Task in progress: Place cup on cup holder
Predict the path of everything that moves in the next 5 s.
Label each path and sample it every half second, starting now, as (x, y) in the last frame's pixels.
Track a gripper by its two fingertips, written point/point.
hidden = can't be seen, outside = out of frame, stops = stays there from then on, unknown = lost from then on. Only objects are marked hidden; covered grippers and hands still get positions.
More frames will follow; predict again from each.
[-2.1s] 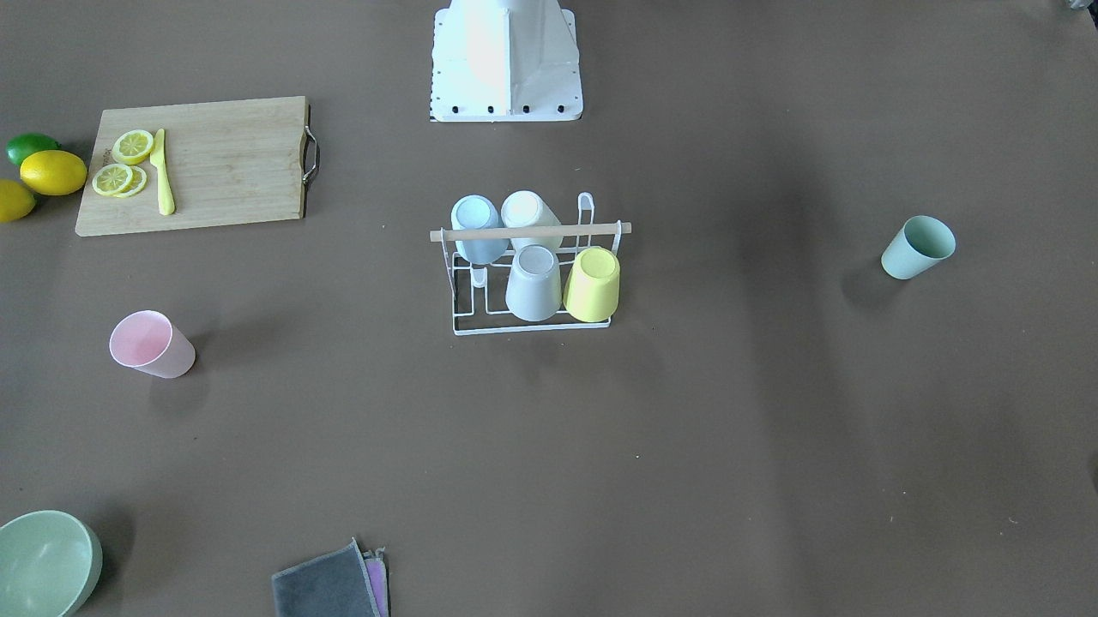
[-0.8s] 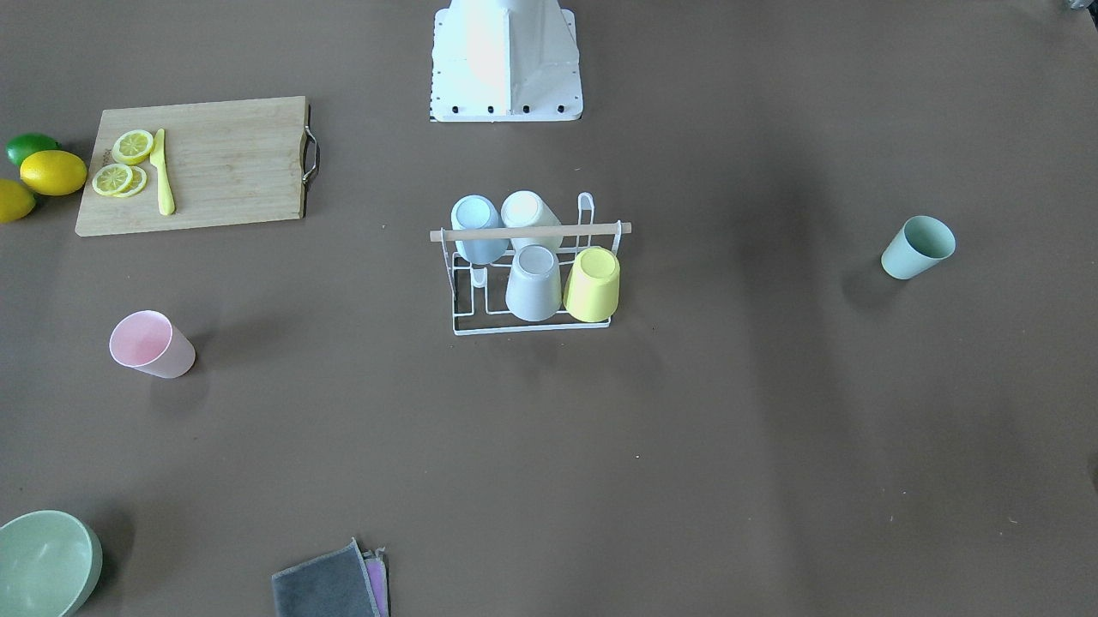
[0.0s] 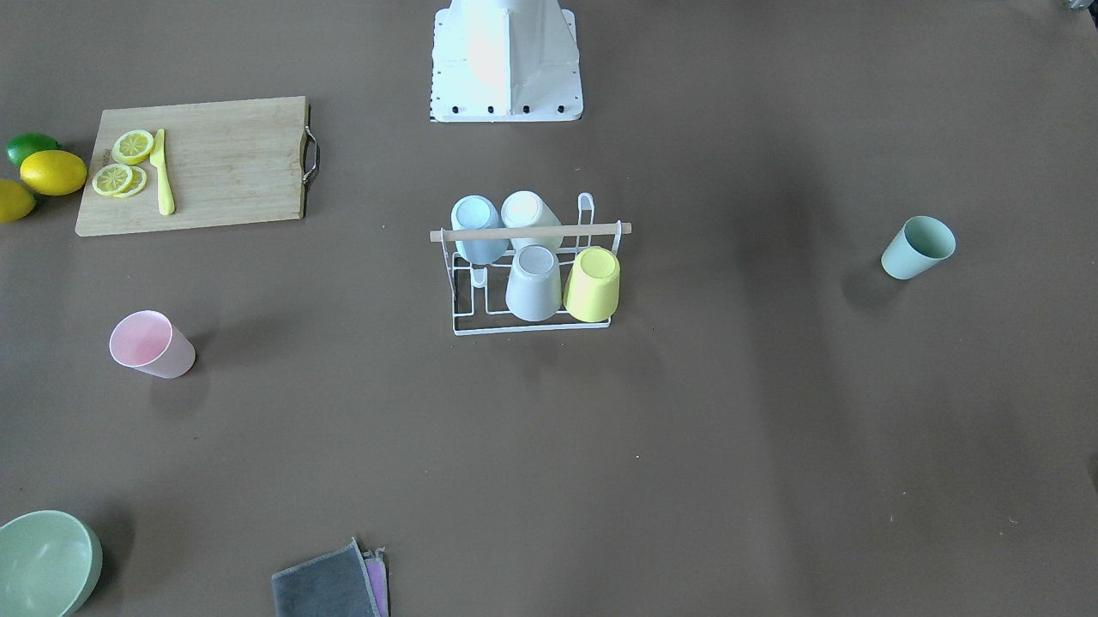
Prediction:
robot's left gripper: outside outside outside outside outside/(1090, 298) outside/(1024, 301) (1063, 319)/(994, 300) (1016, 311)/(950, 298) (978, 302)/(916, 289) (960, 291)/(901, 275) (948, 282)/(892, 266)
robot's right gripper: outside outside (62, 281)/outside (129, 337)/(41, 372) (207, 350)/(135, 395) (223, 346)/(165, 399) (219, 344)/(168, 399) (221, 346)/(179, 404) (226, 340)/(198, 400) (217, 336)/(195, 397) (213, 321)/(193, 381)

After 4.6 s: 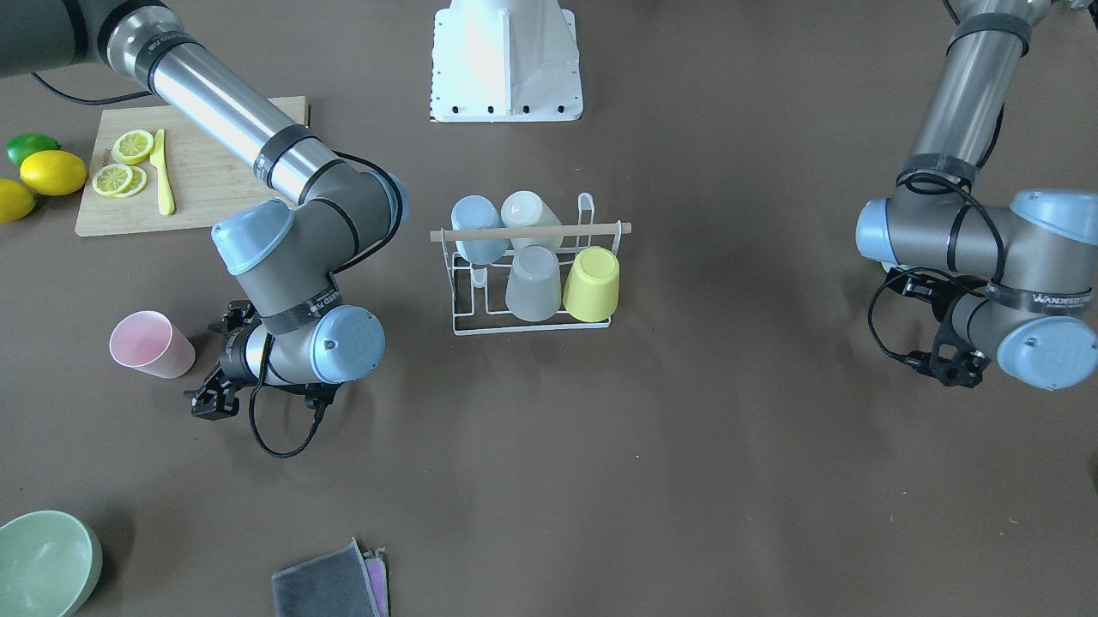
pink cup: (153, 344) (153, 344) (153, 344) (153, 344) (150, 344) (146, 341) (143, 338) (137, 333) (131, 328) (125, 328) (119, 330)
robot's left gripper: (955, 288)/(898, 272) (948, 279)/(892, 264) (949, 271)/(893, 259) (947, 269)/(891, 258) (944, 268)/(889, 258) (938, 268)/(884, 258) (935, 266)/(880, 257) (936, 262)/(881, 254) (936, 260)/(881, 251) (935, 257)/(883, 247) (926, 251)/(887, 243)
robot's right gripper: (215, 331)/(194, 393) (211, 319)/(191, 379) (201, 316)/(183, 376) (195, 315)/(179, 375) (184, 313)/(169, 373) (176, 311)/(160, 370) (168, 310)/(153, 368) (157, 305)/(140, 364) (144, 300)/(127, 358) (134, 301)/(115, 360) (128, 303)/(109, 361)

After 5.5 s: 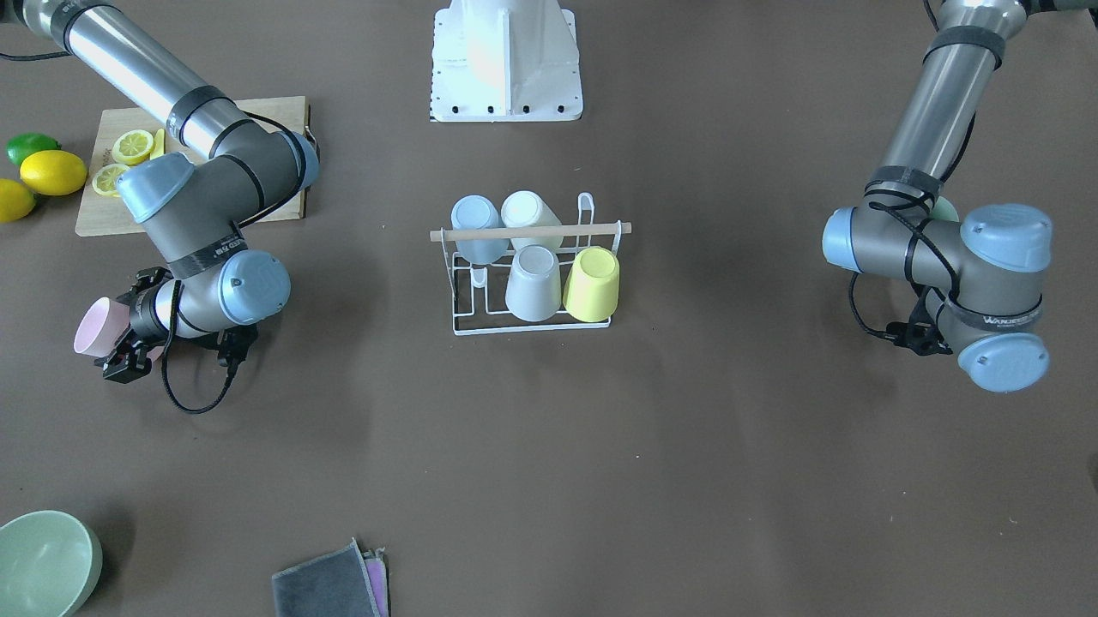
pink cup: (113, 331) (95, 337) (89, 342) (86, 348) stops
mint green cup: (925, 228) (951, 214) (986, 213) (1016, 214) hidden hidden (1036, 319) (999, 356) (954, 361) (907, 365) (827, 333)
robot's left gripper: (931, 235)/(889, 228) (957, 228)/(912, 220) (1010, 228)/(959, 218) (1044, 227)/(986, 217) (1064, 260)/(1003, 250) (1093, 292)/(1027, 282) (1078, 340)/(1009, 336) (1025, 383)/(955, 378) (974, 399)/(905, 385) (930, 399)/(861, 377) (836, 374)/(775, 343)
robot's right gripper: (123, 304)/(103, 362) (121, 305)/(102, 362) (122, 307)/(103, 365) (115, 310)/(95, 368) (90, 309)/(68, 370) (54, 303)/(26, 363) (28, 299)/outside (27, 299)/outside (36, 299)/(3, 365) (54, 305)/(30, 371) (82, 310)/(73, 375)

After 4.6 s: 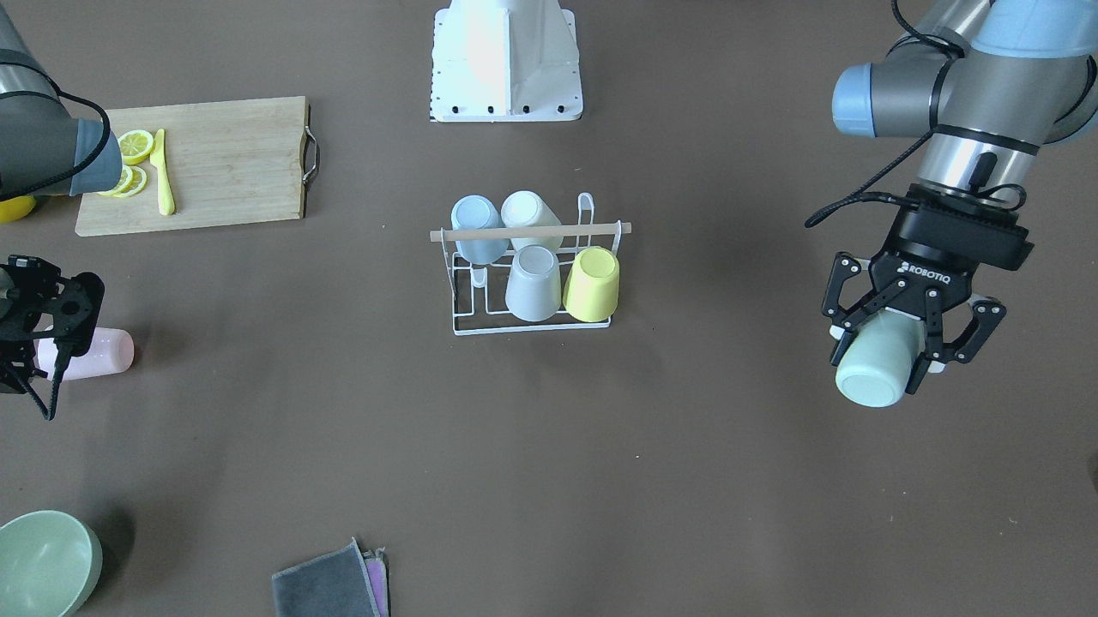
pink cup: (86, 353) (86, 353) (86, 353) (86, 353) (86, 353) (85, 353) (83, 353) (77, 351) (71, 350) (101, 350) (137, 350)
mint green cup: (880, 358) (809, 324) (737, 290) (672, 255) (634, 215) (606, 174) (580, 139) (582, 153) (585, 168) stops
robot's left gripper: (904, 394)/(837, 369) (817, 366)/(759, 333) (739, 330)/(689, 292) (676, 295)/(631, 253) (640, 249)/(596, 207) (602, 195)/(560, 156) (586, 155)/(548, 121) (591, 161)/(554, 130) (591, 181)/(553, 152) stops
robot's right gripper: (60, 305)/(41, 372) (86, 312)/(78, 376) (94, 315)/(88, 378) (96, 316)/(90, 378) (106, 323)/(99, 385) (105, 324)/(99, 384) (105, 330)/(97, 377) (80, 333)/(68, 380) (82, 329)/(60, 376) (117, 324)/(89, 373) (155, 328)/(133, 380)

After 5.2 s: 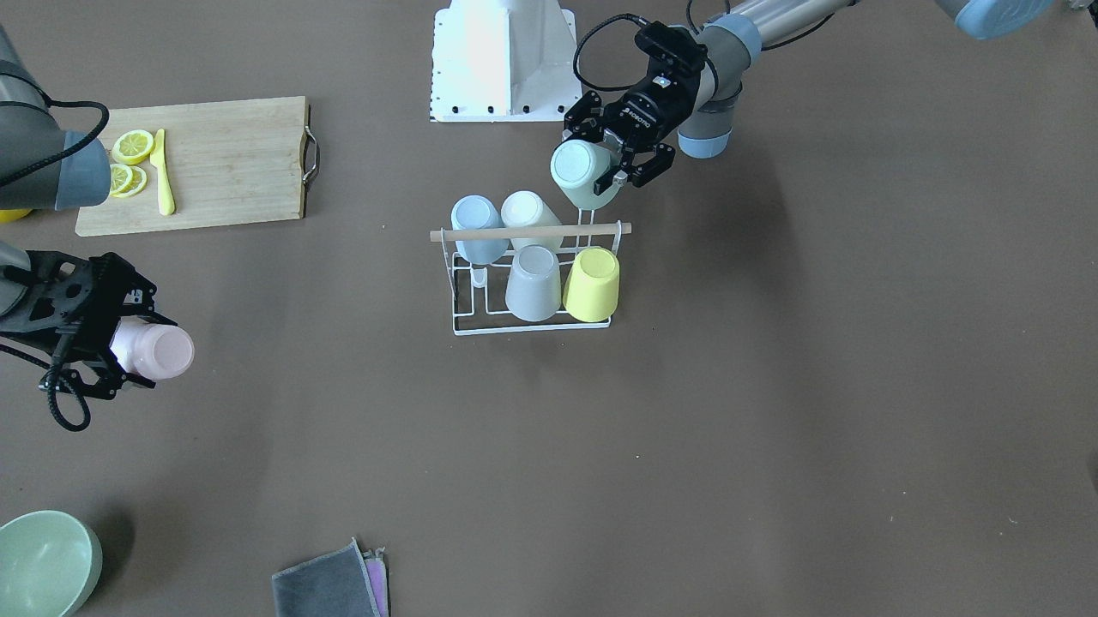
pink cup: (151, 350) (151, 397) (162, 396) (189, 384) (279, 356) (370, 328) (434, 295) (485, 259) (481, 259) (480, 269) (479, 281)
mint green cup: (585, 173) (585, 176) (585, 180) (585, 186) (584, 200) (583, 213) stops
robot's left gripper: (592, 189)/(554, 160) (592, 192)/(555, 163) (592, 196)/(555, 168) (591, 201)/(554, 174) (594, 208)/(557, 181) (597, 211)/(559, 184) (613, 205)/(562, 166) (623, 180)/(568, 138) (663, 156)/(599, 114) (734, 176)/(656, 143) (908, 245)/(817, 229)
robot's right gripper: (172, 332)/(152, 384) (179, 380)/(153, 431) (174, 408)/(126, 458) (233, 364)/(181, 414) (324, 320)/(280, 374) (407, 306)/(372, 364) (471, 268)/(446, 323) (507, 239)/(490, 286) (503, 238)/(486, 283) (498, 241)/(482, 286) (491, 234)/(467, 294)

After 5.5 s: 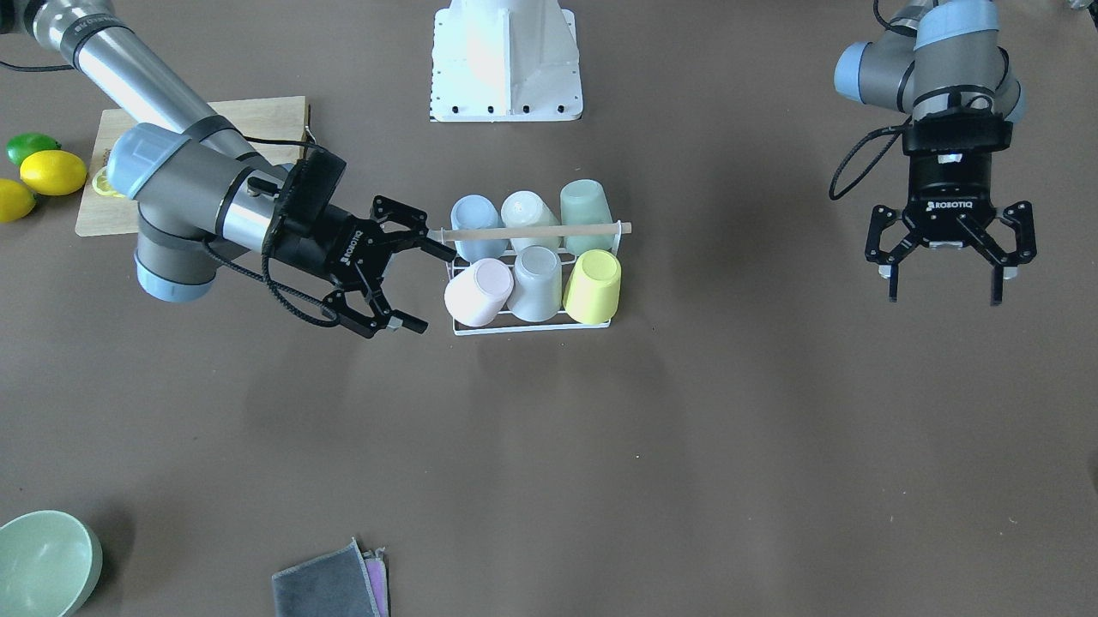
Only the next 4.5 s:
robot's left gripper: (992, 308)/(897, 304) (1089, 347)/(996, 339) outside/(1037, 315) outside/(1070, 266) outside outside outside stops
robot's right gripper: (454, 265)/(427, 330) (302, 306)/(263, 374) (104, 283)/(38, 319) outside outside outside outside stops

